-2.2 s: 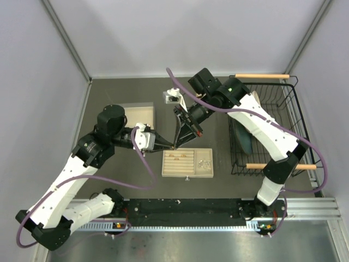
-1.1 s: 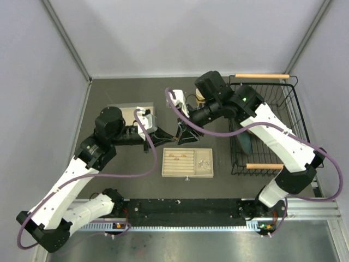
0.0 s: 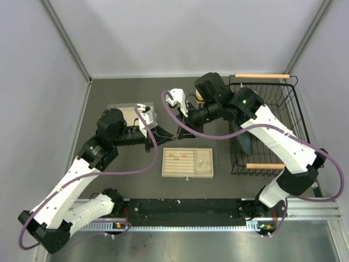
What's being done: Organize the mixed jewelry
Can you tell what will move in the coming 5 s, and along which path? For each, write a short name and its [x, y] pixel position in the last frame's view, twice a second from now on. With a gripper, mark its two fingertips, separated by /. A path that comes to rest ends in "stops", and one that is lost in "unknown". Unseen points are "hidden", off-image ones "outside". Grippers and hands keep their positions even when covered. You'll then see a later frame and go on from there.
robot's left gripper: [176, 138]/[176, 138] [175, 138]/[175, 138] [172, 129]/[175, 140] [155, 121]/[163, 134] [124, 119]/[135, 126] [108, 120]/[120, 122] stops
robot's right gripper: [178, 137]/[178, 133] [177, 137]/[177, 137] [177, 132]/[177, 132] [185, 138]/[185, 138] [187, 147]/[187, 147] [181, 156]/[181, 156] [179, 161]/[179, 161] stops

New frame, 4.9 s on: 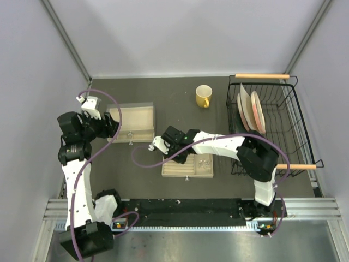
beige jewelry drawer tray with ring slots: [188, 163] [188, 163] [188, 163] [188, 163] [187, 162] [187, 162] [186, 159] [180, 149] [169, 147] [163, 148] [157, 149]
robot's left gripper: [108, 121]/[120, 123] [108, 121]/[120, 123] [107, 122]/[118, 123] [105, 123]/[117, 122] [105, 123]/[117, 123] [104, 122]/[116, 122] [101, 121]/[113, 120] [92, 113]/[104, 110] [96, 109]/[106, 104] [100, 99]/[109, 94] [114, 100]/[122, 96]
robot's right gripper: [178, 161]/[178, 160] [181, 157]/[184, 147] [206, 177]/[207, 167] [203, 176]/[204, 166] [199, 176]/[201, 166] [197, 176]/[199, 166] [195, 171]/[195, 171] [189, 162]/[189, 161] [178, 158]/[178, 158] [168, 160]/[168, 160] [164, 162]/[164, 162]

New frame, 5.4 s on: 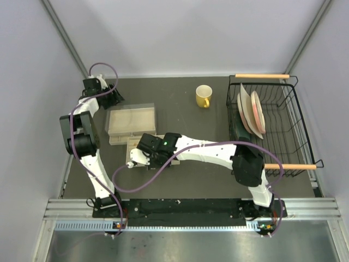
beige jewelry drawer tray with ring slots: [153, 151] [148, 152] [143, 154] [142, 152] stops
clear jewelry box with beige drawers: [131, 124] [137, 126] [142, 128] stops
robot's left gripper: [117, 104]/[124, 100] [128, 104]/[135, 101] [130, 106]/[137, 103] [130, 109]/[137, 106] stops
robot's right gripper: [164, 163]/[164, 163] [160, 163]/[160, 163] [154, 166]/[154, 166] [153, 164]/[153, 164] stops

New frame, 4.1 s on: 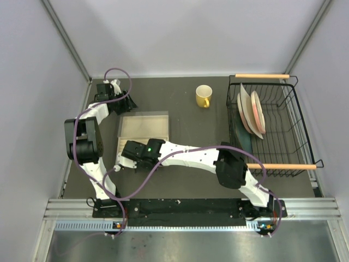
beige jewelry drawer tray with ring slots: [142, 151] [142, 150] [141, 151] [141, 151] [142, 149] [142, 147] [144, 146] stops
robot's right gripper: [153, 164]/[153, 164] [152, 163]/[152, 162] [151, 164]/[151, 164] [151, 162]/[151, 162] [150, 160]/[150, 160] [152, 158]/[152, 158] [153, 156]/[153, 156] [155, 154]/[155, 154] stops

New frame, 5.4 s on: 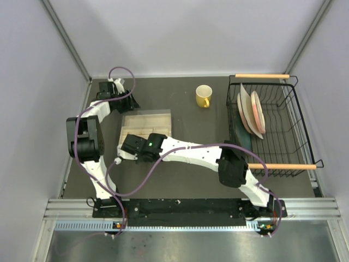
beige jewelry drawer tray with ring slots: [145, 142] [146, 139] [146, 135] [146, 134] [146, 134] [146, 134] [147, 132] [147, 128] [147, 125] stops
robot's right gripper: [155, 151]/[155, 148] [155, 147]/[155, 143] [154, 143]/[154, 138] [154, 137]/[155, 132] [155, 149]/[156, 143] [154, 162]/[154, 156] [154, 157]/[155, 152] [151, 145]/[152, 140] [150, 142]/[151, 137] [159, 157]/[160, 151] [158, 160]/[159, 154]

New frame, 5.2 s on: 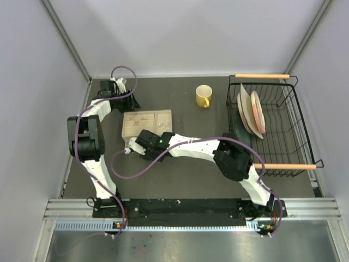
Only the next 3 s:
robot's left gripper: [135, 110]/[141, 108] [135, 110]/[141, 108] [135, 110]/[141, 108] [134, 110]/[140, 108] [124, 101]/[132, 99] [109, 92]/[127, 93] [101, 89]/[121, 92]
robot's right gripper: [157, 158]/[158, 153] [158, 152]/[159, 147] [158, 147]/[159, 143] [161, 151]/[163, 145] [165, 135]/[172, 120] [200, 100]/[218, 86] [246, 77]/[271, 72]

